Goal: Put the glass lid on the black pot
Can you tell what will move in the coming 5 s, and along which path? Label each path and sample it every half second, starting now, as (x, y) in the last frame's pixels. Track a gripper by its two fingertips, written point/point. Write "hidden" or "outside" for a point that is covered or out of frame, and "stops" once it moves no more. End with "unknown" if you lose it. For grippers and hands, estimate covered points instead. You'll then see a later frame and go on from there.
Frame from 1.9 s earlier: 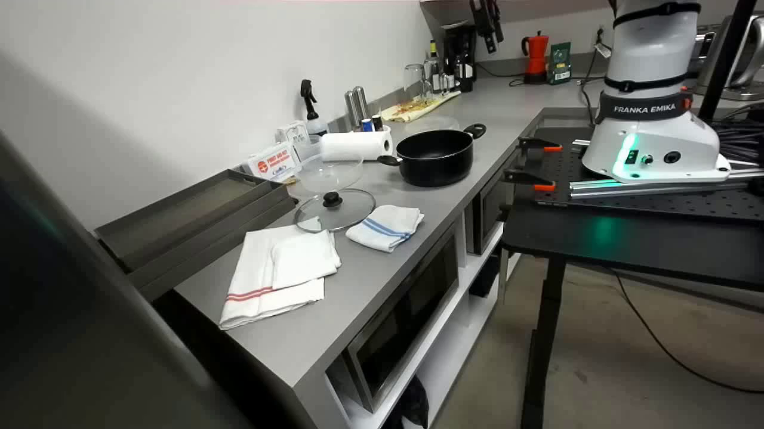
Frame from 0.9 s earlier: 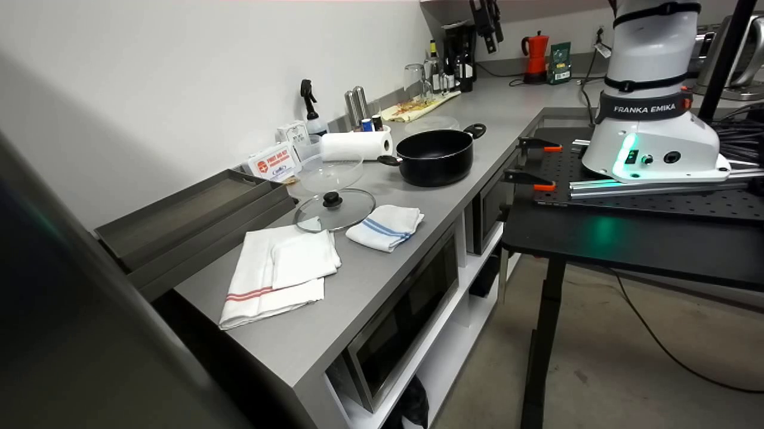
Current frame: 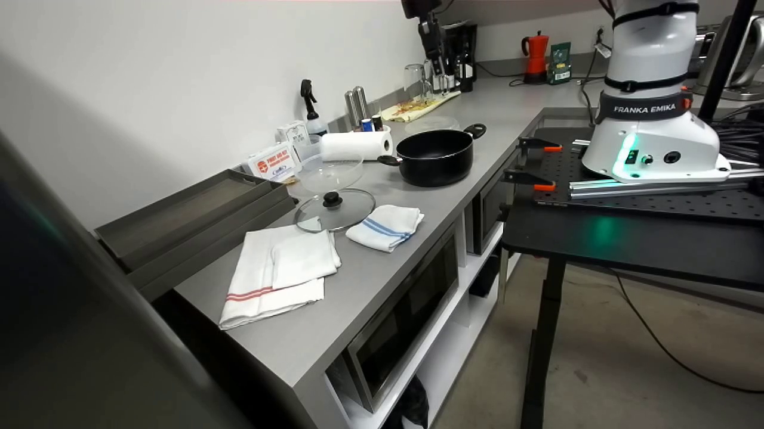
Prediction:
gripper: (438, 66)/(438, 77) (391, 85)/(392, 96) (350, 106)/(350, 118) (315, 124)/(311, 137) (308, 141)/(302, 155) (315, 155)/(309, 168) (324, 170)/(317, 182) (334, 183)/(327, 196) (339, 191)/(333, 203) stops

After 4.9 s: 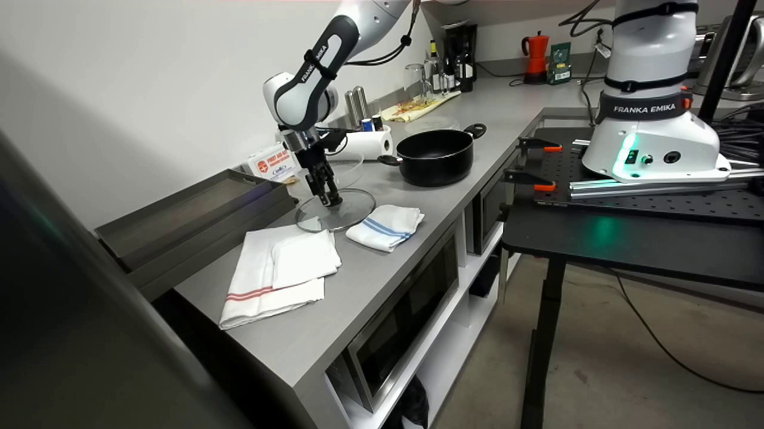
glass lid with black knob: (335, 210) (335, 210) (332, 209) (327, 203) (322, 185) (331, 155) (350, 127) (372, 117) (388, 119) (400, 122) (411, 123)
gripper: (335, 192)/(329, 204) (335, 195)/(331, 204) (332, 195)/(329, 202) (325, 191)/(322, 198) (318, 170)/(316, 177) (327, 140)/(326, 147) (347, 109)/(345, 115) (372, 100)/(370, 105) (389, 105)/(385, 109) (402, 109)/(397, 112) (412, 110)/(406, 113)

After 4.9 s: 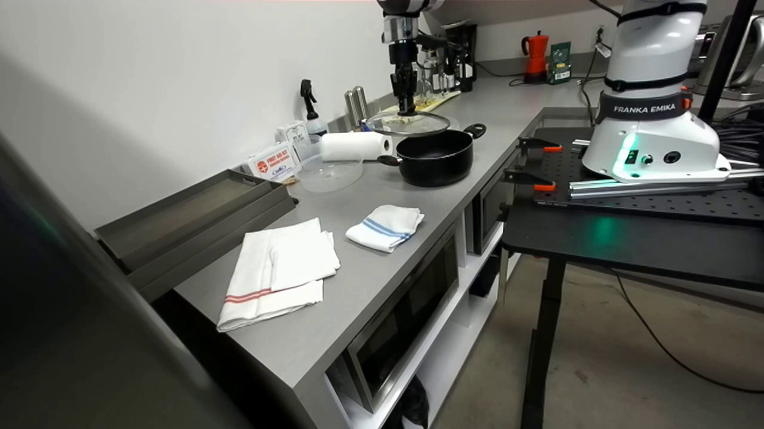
glass lid with black knob: (408, 123) (418, 124) (428, 126) (436, 130) (438, 134) (435, 137) stops
gripper: (410, 110)/(404, 112) (420, 110)/(414, 113) (432, 112)/(425, 115) (438, 116)/(431, 120) (442, 122)/(435, 127) (437, 123)/(430, 128) stops

